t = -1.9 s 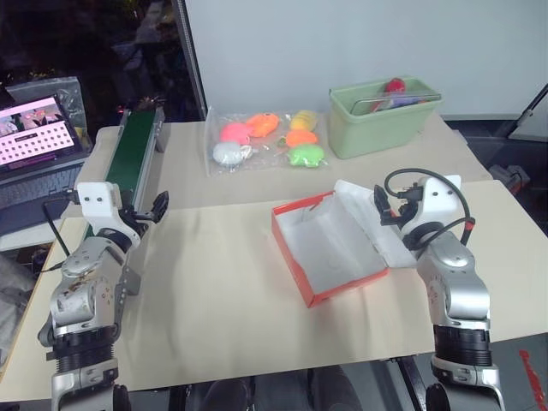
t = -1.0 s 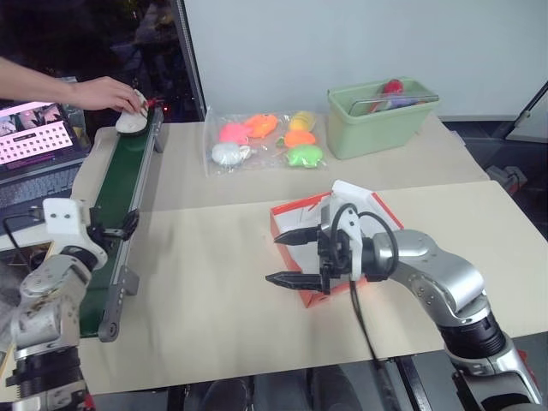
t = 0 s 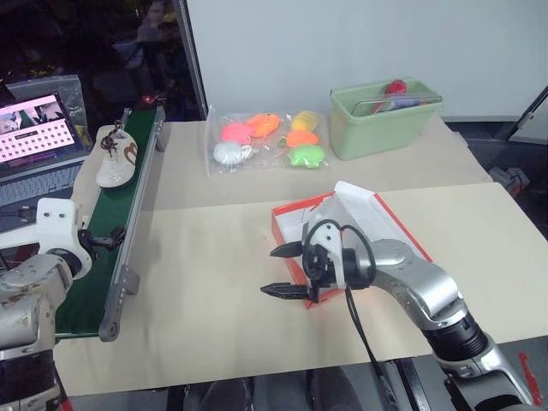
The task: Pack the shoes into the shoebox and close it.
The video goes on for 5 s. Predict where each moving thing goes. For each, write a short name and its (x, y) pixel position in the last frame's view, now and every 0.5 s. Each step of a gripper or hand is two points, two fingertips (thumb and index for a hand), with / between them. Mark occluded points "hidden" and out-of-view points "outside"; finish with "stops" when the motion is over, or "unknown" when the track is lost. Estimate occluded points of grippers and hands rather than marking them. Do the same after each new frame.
white and brown shoe: (117, 158) (106, 191) (96, 223) (98, 234) (101, 232) (103, 231) (110, 227) (152, 207) (209, 185) (247, 174) (247, 173)
left gripper: (77, 224)/(123, 227) (60, 228)/(106, 229) (58, 233)/(103, 234) (70, 245)/(108, 246) (78, 243)/(105, 244) (81, 242)/(105, 244) (90, 238)/(109, 240) (131, 219)/(148, 221) (186, 200)/(202, 202) (224, 191)/(238, 192) (224, 190)/(239, 191)
right gripper: (260, 289)/(270, 254) (260, 286)/(270, 252) (259, 282)/(271, 249) (261, 274)/(274, 242) (262, 270)/(276, 238) (263, 268)/(278, 236) (261, 264)/(276, 234) (256, 240)/(269, 216) (251, 202)/(260, 190) (245, 178)/(252, 173) (246, 178)/(252, 175)

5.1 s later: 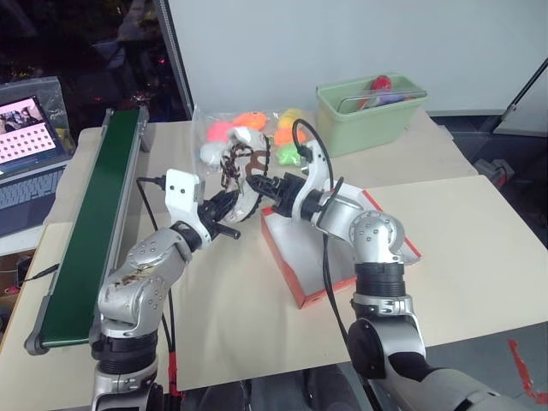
white and brown shoe: (247, 173) (277, 152) (317, 142) (329, 205) (335, 233) (328, 240) (327, 242) stops
white and brown shoe: hidden hidden hidden hidden hidden hidden hidden (93, 104) (115, 131) (108, 152) (99, 181)
left gripper: (224, 190)/(239, 191) (228, 185)/(245, 190) (240, 203)/(256, 217) (263, 219)/(276, 239) (271, 224)/(283, 245) (249, 204)/(264, 222) (173, 185)/(198, 194) (58, 210)/(98, 210) (63, 214)/(103, 214) (67, 215)/(106, 215) (62, 218)/(102, 218)
right gripper: (247, 178)/(252, 176) (277, 159)/(282, 157) (319, 146)/(325, 145) (332, 203)/(336, 199) (339, 231)/(342, 227) (319, 212)/(324, 207) (289, 194)/(302, 180) (248, 224)/(274, 194) (245, 237)/(267, 207) (242, 275)/(254, 236) (247, 283)/(254, 243)
human hand: outside outside outside outside outside outside outside (95, 119)/(109, 106) (81, 112)/(86, 99) outside outside

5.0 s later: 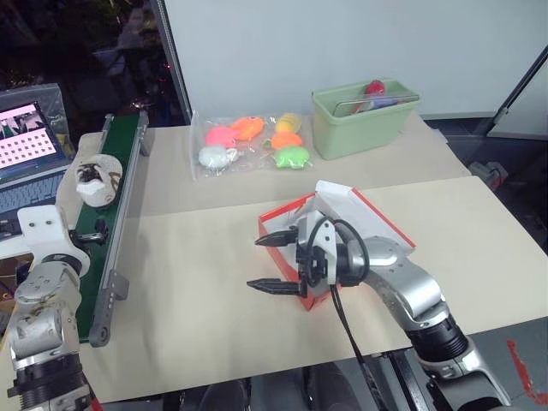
white and brown shoe: (99, 181) (92, 213) (92, 191) (162, 160) (248, 176) (245, 168) (243, 162) (244, 160) (251, 154) (307, 155) (306, 229)
left gripper: (62, 218)/(102, 218) (71, 219)/(106, 221) (79, 198)/(105, 200) (141, 176)/(165, 179) (217, 189)/(242, 193) (213, 183)/(239, 188) (210, 179)/(238, 184) (208, 178)/(247, 185) (218, 177)/(256, 190) (224, 194)/(257, 212) (241, 222)/(266, 252)
right gripper: (247, 283)/(254, 243) (248, 277)/(258, 238) (246, 249)/(261, 214) (251, 191)/(268, 176) (257, 153)/(271, 154) (255, 162)/(268, 160) (254, 166)/(265, 163) (256, 162)/(264, 159) (267, 158)/(273, 155) (322, 156)/(327, 152) (314, 216)/(318, 212)

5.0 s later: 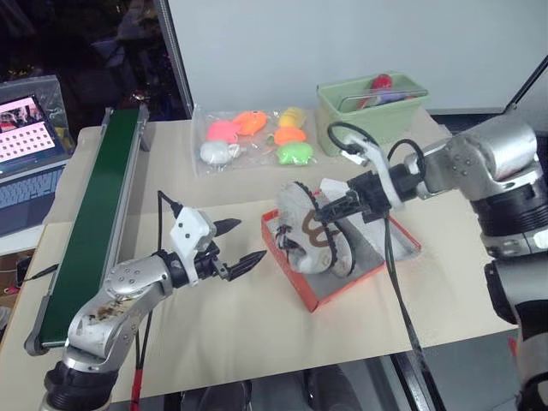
white and brown shoe: (306, 229) (314, 249) (313, 257) (310, 252) (310, 251) (310, 252) (310, 253) (310, 252) (311, 251) hidden hidden
red shoebox with hinged lid: (332, 244) (333, 244) (334, 245) (335, 239) (335, 238) (335, 238) (335, 239) (337, 236) (340, 230) (318, 240) (319, 241)
left gripper: (241, 222)/(266, 252) (243, 224)/(268, 253) (245, 224)/(272, 252) (246, 221)/(274, 250) (250, 220)/(277, 250) (258, 220)/(281, 252) (265, 219)/(285, 253) (263, 218)/(283, 252) (260, 217)/(281, 251) (253, 213)/(276, 247) (252, 214)/(275, 247)
right gripper: (314, 216)/(318, 212) (324, 235)/(326, 230) (318, 245)/(321, 240) (310, 242)/(316, 237) (327, 252)/(335, 248) (361, 278)/(369, 278) (388, 295)/(395, 297) (390, 257)/(396, 257) (384, 230)/(390, 229) (338, 208)/(344, 212) (295, 236)/(301, 235)

